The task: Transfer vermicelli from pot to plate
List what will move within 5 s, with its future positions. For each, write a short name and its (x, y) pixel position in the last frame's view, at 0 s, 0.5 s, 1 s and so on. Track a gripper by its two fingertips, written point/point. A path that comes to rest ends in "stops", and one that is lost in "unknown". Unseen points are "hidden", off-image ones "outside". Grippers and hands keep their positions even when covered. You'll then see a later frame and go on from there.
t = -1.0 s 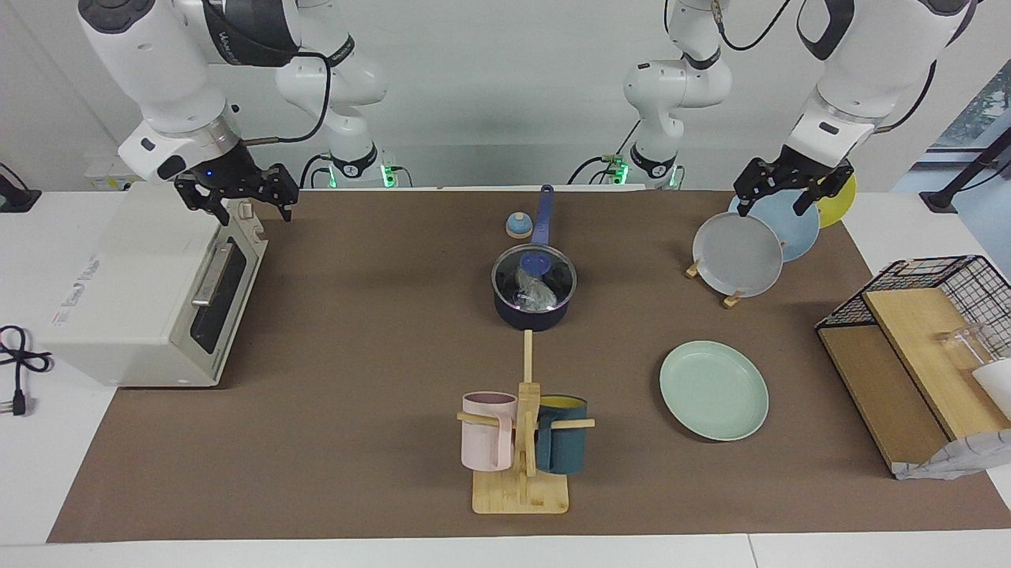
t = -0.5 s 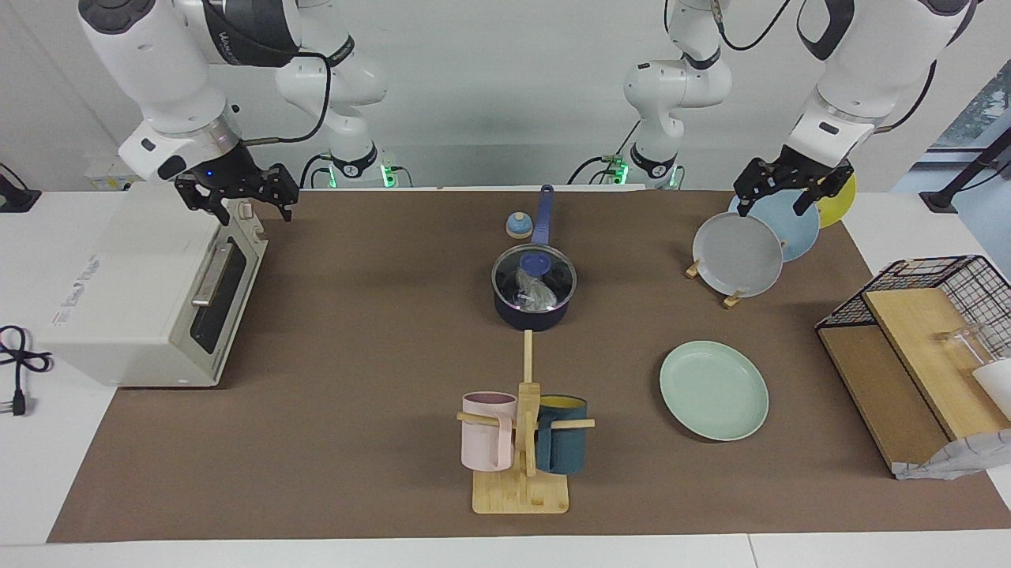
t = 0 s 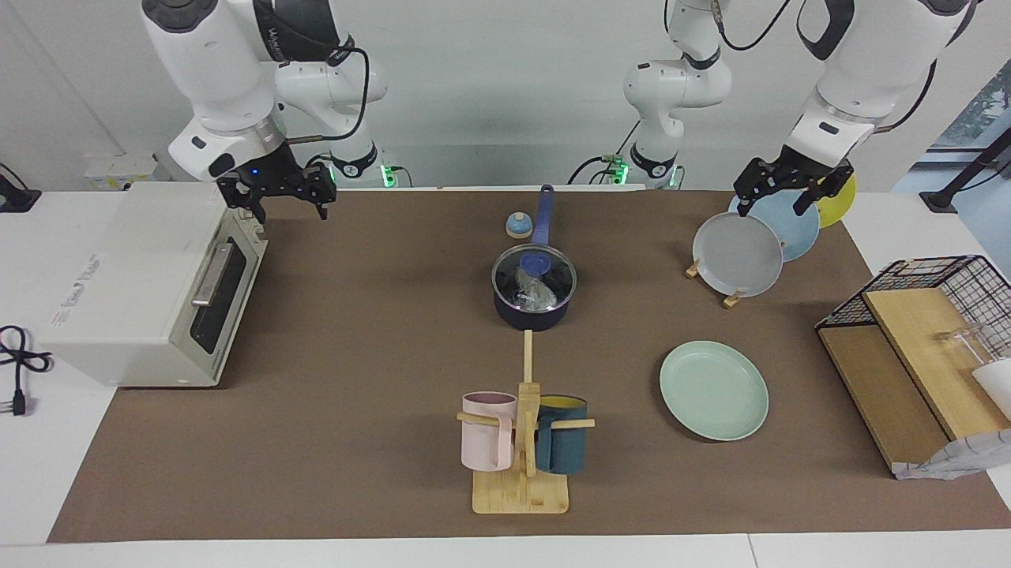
glass lid with blue knob: (534, 278) (534, 278) (534, 278) (534, 278) (534, 278) (534, 278) (534, 278) (534, 275) (488, 293) (403, 323) (352, 341)
robot's left gripper: (745, 213)/(798, 211) (745, 213)/(798, 211) (745, 213)/(797, 211) (745, 212)/(797, 210) (746, 212)/(798, 210) (746, 212)/(798, 210) (746, 212)/(798, 210) (746, 212)/(798, 210) (744, 212)/(796, 210) (611, 237)/(659, 233) (515, 274)/(557, 272)
robot's right gripper: (265, 219)/(322, 216) (348, 228)/(403, 224) (474, 242)/(525, 240) (519, 254)/(565, 252) (519, 268)/(563, 267) (519, 275)/(555, 273) (520, 273)/(553, 272) (525, 274)/(546, 273) (476, 291)/(499, 288) (389, 320)/(412, 314) (338, 342)/(361, 334)

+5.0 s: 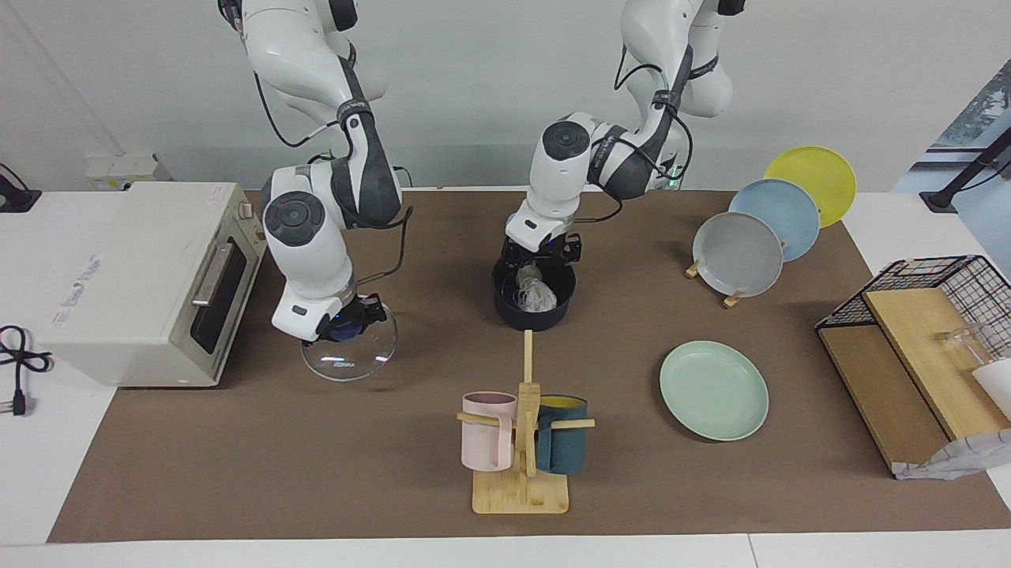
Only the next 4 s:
white vermicelli bundle: (536, 290) (536, 290) (534, 292) (549, 283) (656, 314) (728, 373) (718, 390) stops
robot's left gripper: (515, 276)/(556, 273) (510, 289)/(550, 287) (522, 295)/(538, 294) (543, 274)/(553, 273) (687, 285)/(697, 284) (724, 366)/(734, 366) (713, 381)/(723, 381) (715, 374)/(749, 374) (752, 258)/(801, 256)
robot's right gripper: (339, 342)/(361, 334) (341, 349)/(362, 342) (334, 352)/(356, 344) (317, 353)/(361, 338) (289, 307)/(340, 292) (256, 237)/(314, 224) (231, 230)/(288, 220) (227, 227)/(285, 218) (215, 224)/(273, 217)

